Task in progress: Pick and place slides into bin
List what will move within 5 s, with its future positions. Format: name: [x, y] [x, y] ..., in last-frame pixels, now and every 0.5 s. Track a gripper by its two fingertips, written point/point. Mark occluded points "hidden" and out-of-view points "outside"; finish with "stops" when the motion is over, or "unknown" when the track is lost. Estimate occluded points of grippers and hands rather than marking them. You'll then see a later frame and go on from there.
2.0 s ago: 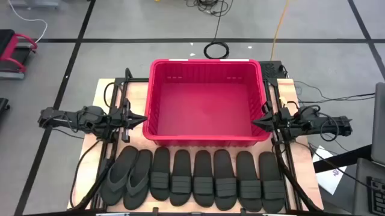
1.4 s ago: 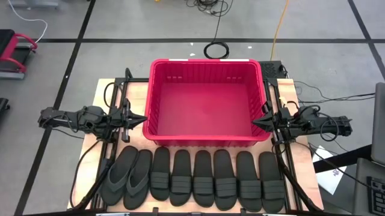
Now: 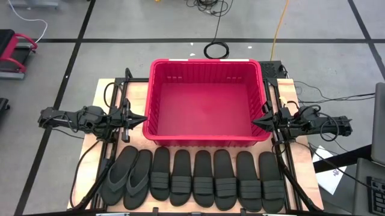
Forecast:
black slide sandal: [271, 182] [271, 182] [271, 182] [271, 182] [271, 182] [271, 182] [271, 182] [271, 182] [271, 182] [273, 183] [276, 189]
right gripper: [252, 121]/[252, 123] [252, 121]/[252, 123] [255, 117]/[255, 119] [256, 125]/[257, 127] [258, 142]/[261, 145] [260, 159]/[265, 163] [259, 173]/[269, 178] [259, 176]/[271, 180] [259, 178]/[271, 180] [263, 178]/[268, 179] [266, 179]/[269, 180]

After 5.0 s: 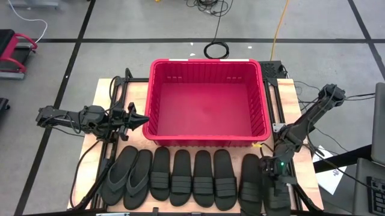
black slide sandal: [276, 189] [266, 186] [254, 175] [245, 104] [244, 80] [239, 96] [242, 108] stops
right gripper: [266, 179]/[269, 180] [263, 179]/[266, 180] [259, 174]/[261, 176] [249, 106]/[250, 108] [248, 84]/[250, 85] [240, 98]/[243, 98] [241, 107]/[244, 107] [240, 106]/[244, 106] [239, 106]/[245, 106] [237, 105]/[246, 105] [237, 103]/[246, 104]

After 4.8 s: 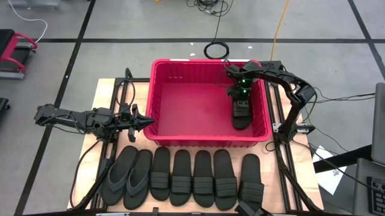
right gripper: [236, 105]/[247, 105] [238, 100]/[245, 101] [240, 94]/[244, 98] [250, 130]/[252, 133] [253, 151]/[257, 156] [256, 173]/[262, 178] [251, 177]/[262, 182] [251, 176]/[263, 181] [252, 176]/[263, 181] [255, 177]/[262, 181] [258, 178]/[261, 180]

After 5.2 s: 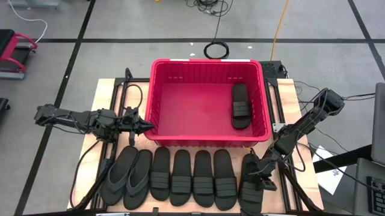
black slide sandal: [251, 185] [253, 190] [256, 198] [253, 175] [244, 113] [250, 70] [240, 82] [229, 94] [220, 104] [222, 105] [222, 107]
right gripper: [258, 178]/[260, 180] [260, 184]/[263, 185] [263, 191]/[265, 193] [260, 172]/[262, 174] [249, 117]/[250, 120] [252, 77]/[254, 80] [244, 86]/[246, 88] [235, 95]/[237, 96] [228, 102]/[231, 103] [229, 102]/[231, 103] [229, 103]/[233, 104]

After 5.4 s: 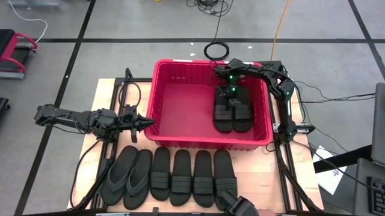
left gripper: [155, 121]/[155, 123] [155, 121]/[155, 123] [154, 121]/[154, 123] [151, 120]/[151, 122] [147, 118]/[147, 119] [139, 109]/[139, 110] [137, 103]/[138, 105] [139, 110]/[139, 111] [141, 114]/[141, 116] [143, 116]/[143, 117] [144, 119]/[144, 121]
right gripper: [228, 104]/[235, 105] [229, 98]/[236, 99] [230, 96]/[235, 98] [228, 110]/[231, 112] [230, 121]/[230, 124] [242, 122]/[242, 124] [247, 123]/[247, 125] [241, 124]/[241, 126] [234, 142]/[234, 145] [233, 169]/[235, 172] [229, 178]/[235, 181]

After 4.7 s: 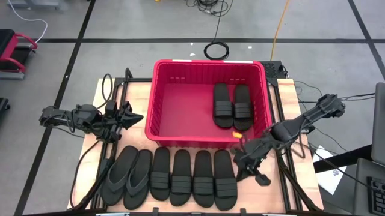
black slide sandal: [225, 180] [225, 180] [225, 180] [225, 180] [225, 181] [229, 187] [242, 190] [237, 128] [227, 88] [209, 91] [200, 97]
left gripper: [144, 116]/[144, 118] [145, 121]/[145, 123] [146, 126]/[146, 128] [146, 126]/[146, 128] [146, 126]/[146, 128] [146, 126]/[146, 128] [146, 126]/[146, 128] [146, 120]/[146, 122] [146, 114]/[146, 116] [147, 116]/[147, 118] [147, 118]/[147, 120]
right gripper: [235, 179]/[238, 181] [226, 178]/[233, 181] [217, 176]/[227, 181] [216, 176]/[227, 181] [220, 178]/[224, 180] [227, 183]/[230, 184] [241, 186]/[244, 188] [238, 132]/[240, 135] [228, 95]/[230, 97] [211, 96]/[214, 98] [203, 100]/[206, 101]

